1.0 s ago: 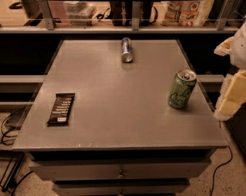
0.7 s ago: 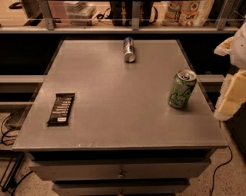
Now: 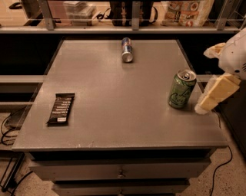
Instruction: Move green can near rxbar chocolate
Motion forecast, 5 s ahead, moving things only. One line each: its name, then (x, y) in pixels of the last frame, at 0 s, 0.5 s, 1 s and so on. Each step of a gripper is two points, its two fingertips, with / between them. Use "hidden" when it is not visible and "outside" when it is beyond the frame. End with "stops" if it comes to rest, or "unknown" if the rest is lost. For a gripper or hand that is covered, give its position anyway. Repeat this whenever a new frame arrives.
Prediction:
green soda can: (182, 89) (182, 89) (182, 89) (180, 88) (170, 82) (154, 72) (142, 74) (123, 77) (101, 77) (92, 83) (82, 88)
robot gripper: (198, 110)/(205, 54) (187, 106)/(195, 57) (177, 104)/(183, 64) (173, 97)/(177, 70) (162, 89)/(165, 64) (146, 80)/(148, 53) (135, 82)/(136, 55) (116, 84)/(116, 57) (95, 85)/(94, 58) (85, 90)/(85, 64) (74, 96)/(75, 70)

